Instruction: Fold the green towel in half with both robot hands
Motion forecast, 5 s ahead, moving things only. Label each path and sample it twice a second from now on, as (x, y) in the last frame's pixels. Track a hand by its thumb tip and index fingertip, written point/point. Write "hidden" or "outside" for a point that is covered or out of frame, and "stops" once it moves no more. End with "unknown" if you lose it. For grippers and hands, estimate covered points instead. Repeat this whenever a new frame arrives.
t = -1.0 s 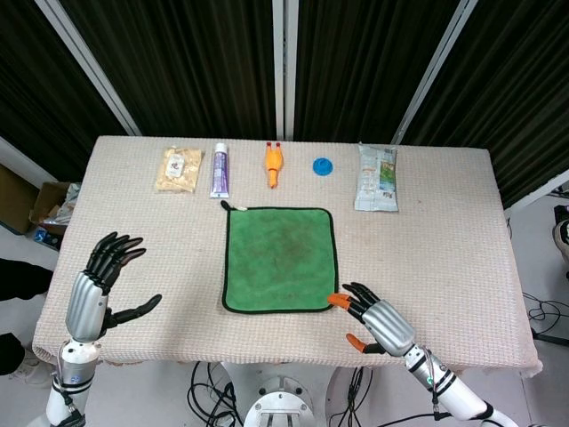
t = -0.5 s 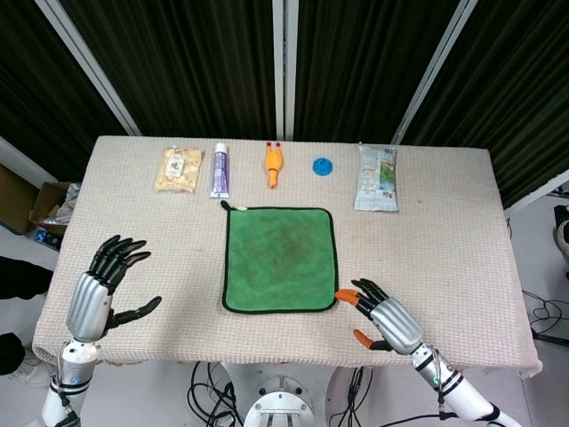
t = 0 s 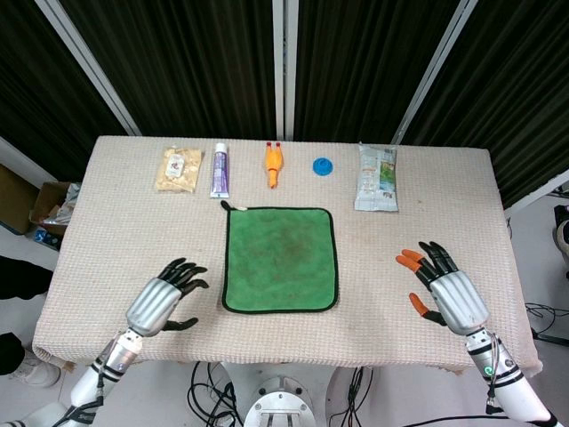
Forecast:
green towel with dark grey back: (280, 260) (280, 260) (281, 260) (282, 261) (281, 261) (280, 264) (275, 278) (274, 275) (271, 264) (270, 261) (270, 258)
left robot hand: (196, 320)/(208, 286) (228, 318)/(239, 293) (235, 312)/(238, 302) (238, 312)/(240, 305) (238, 311)/(239, 304) (234, 314)/(235, 308) (221, 324)/(220, 319) (220, 305)/(221, 296) (211, 277)/(219, 262) (210, 258)/(218, 248) (213, 247)/(223, 235)
right robot hand: (411, 294)/(397, 259) (416, 297)/(405, 261) (399, 304)/(385, 273) (371, 311)/(357, 297) (343, 309)/(331, 296) (333, 312)/(326, 305) (332, 325)/(326, 318) (329, 303)/(324, 296) (324, 273)/(319, 264) (319, 252)/(316, 243) (317, 245)/(314, 233)

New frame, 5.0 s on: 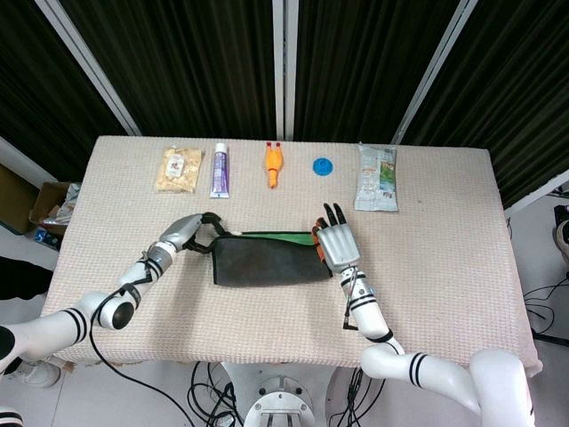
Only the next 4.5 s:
green towel with dark grey back: (270, 258) (271, 257) (271, 257) (271, 257) (271, 257) (272, 258) (280, 256) (284, 258) (271, 258) (269, 256)
left robot hand: (213, 247)/(223, 235) (197, 237)/(200, 201) (172, 252)/(174, 213) (160, 267)/(161, 226) (154, 268)/(153, 227) (151, 267)/(150, 226) (144, 265)/(142, 224) (132, 275)/(130, 232) (129, 278)/(128, 234) (128, 278)/(126, 235)
right robot hand: (317, 245)/(314, 233) (321, 244)/(309, 207) (328, 246)/(315, 222) (328, 249)/(321, 242) (321, 250)/(313, 244) (318, 254)/(312, 248) (325, 248)/(319, 243) (306, 252)/(299, 246) (250, 257)/(241, 248) (240, 257)/(233, 253)

